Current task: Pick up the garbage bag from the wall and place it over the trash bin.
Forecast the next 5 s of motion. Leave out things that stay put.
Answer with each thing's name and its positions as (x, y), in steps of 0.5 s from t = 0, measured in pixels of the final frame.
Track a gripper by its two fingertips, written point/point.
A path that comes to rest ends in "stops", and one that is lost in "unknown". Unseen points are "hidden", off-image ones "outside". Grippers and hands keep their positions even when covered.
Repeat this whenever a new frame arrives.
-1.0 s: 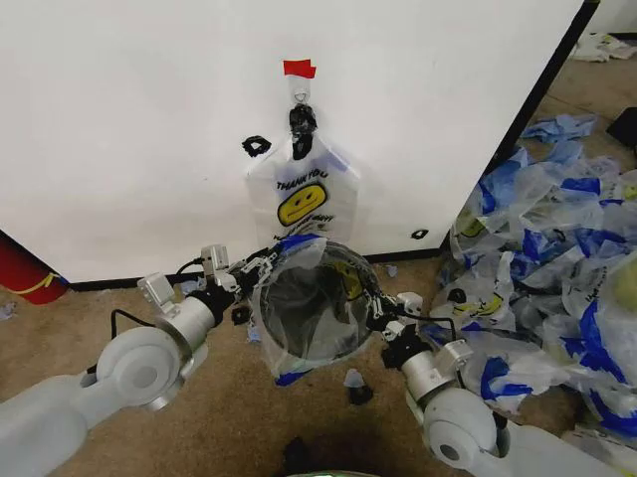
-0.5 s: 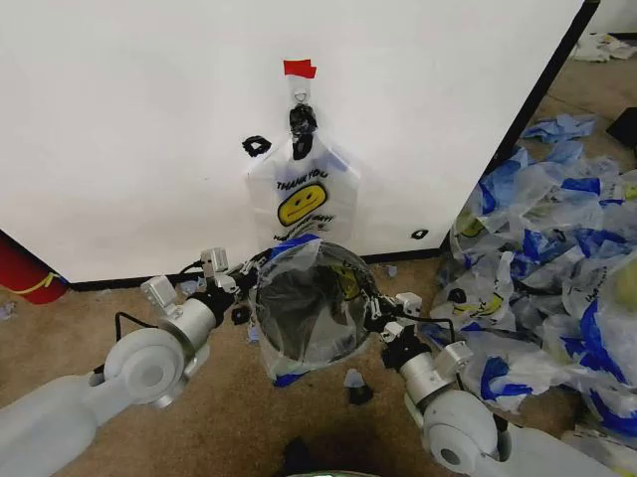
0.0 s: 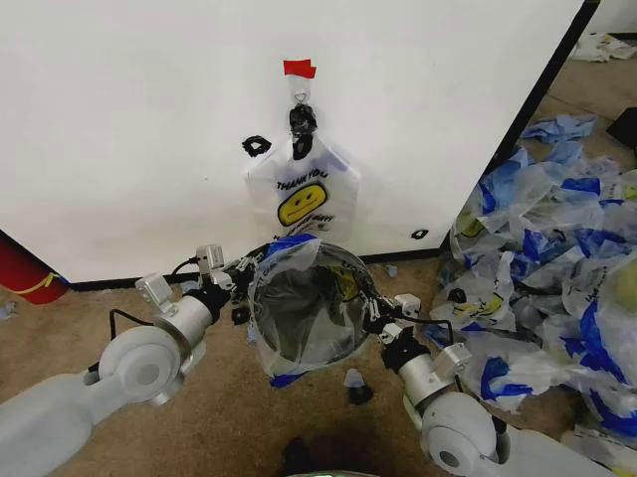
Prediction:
translucent smiley garbage bag with blue handles: (307, 306) (312, 305) (312, 308) (304, 326) (299, 337) (296, 346) (295, 356) (297, 341) stops
black round trash bin: (312, 304) (316, 303) (316, 306) (308, 321) (304, 330) (301, 337) (300, 345) (304, 335) stops
robot's left gripper: (266, 246)/(268, 246) (258, 248)/(276, 244) (253, 247)/(283, 240) (254, 239)/(285, 232) (256, 242)/(287, 235) (256, 245)/(287, 238) (256, 246)/(287, 238) (257, 247)/(288, 240) (256, 247)/(286, 239) (257, 238)/(288, 230) (230, 229)/(263, 222)
robot's right gripper: (360, 278)/(359, 278) (362, 277)/(362, 277) (366, 281)/(366, 281) (353, 306)/(352, 306) (348, 322)/(348, 322) (342, 329)/(342, 329) (342, 337)/(341, 337) (347, 337)/(341, 336) (361, 336)/(335, 330) (370, 268)/(334, 272) (507, 167)/(459, 170)

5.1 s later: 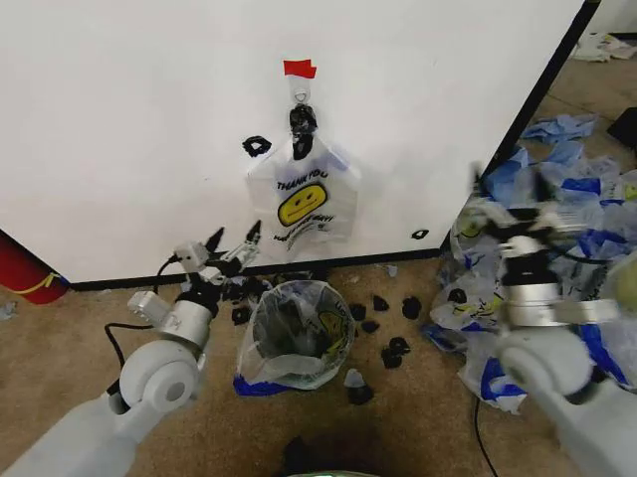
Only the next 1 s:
robot's left gripper: (216, 226)/(251, 219) (165, 218)/(206, 213) (117, 224)/(164, 218)
robot's right gripper: (561, 166)/(506, 164) (594, 235)/(527, 231) (532, 251)/(476, 249)

